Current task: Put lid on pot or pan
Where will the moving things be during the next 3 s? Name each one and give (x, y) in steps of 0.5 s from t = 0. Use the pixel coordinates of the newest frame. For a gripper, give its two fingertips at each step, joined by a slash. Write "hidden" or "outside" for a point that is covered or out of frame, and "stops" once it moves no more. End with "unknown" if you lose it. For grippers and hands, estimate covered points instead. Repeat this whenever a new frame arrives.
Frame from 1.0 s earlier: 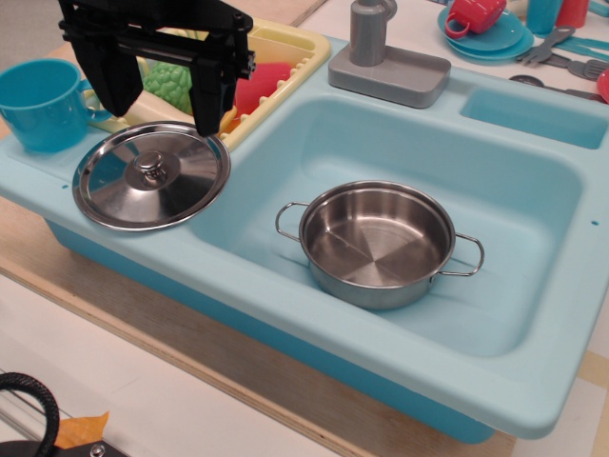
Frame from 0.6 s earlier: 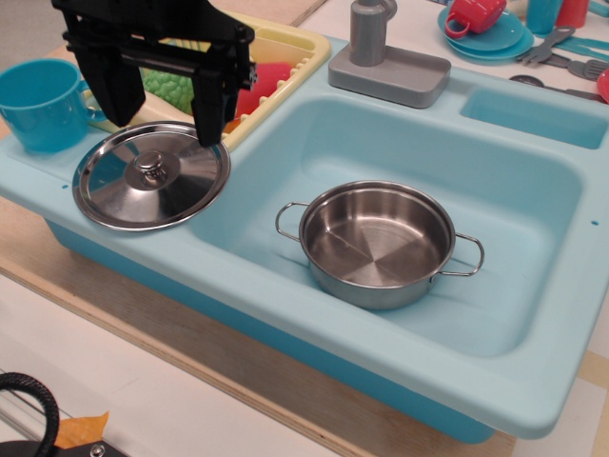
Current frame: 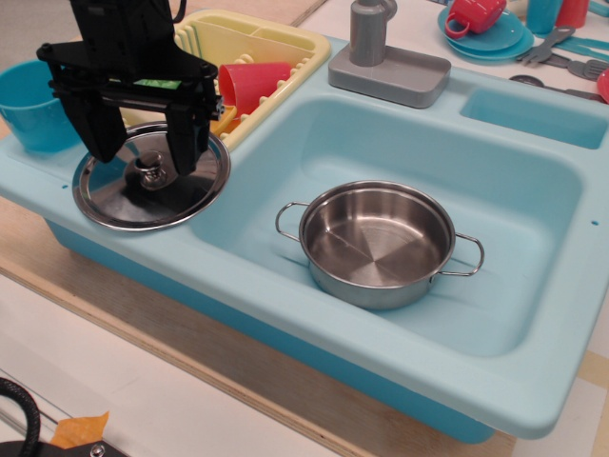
steel pot lid: (151, 175) (151, 175) (148, 176) (250, 180) (344, 194) (372, 216) (382, 226)
black robot gripper: (108, 160)/(187, 173) (123, 180)/(168, 185) (136, 186)/(155, 188) (235, 190)/(256, 192) (327, 201)/(350, 204) (357, 223)/(380, 227) (352, 225)/(401, 230)

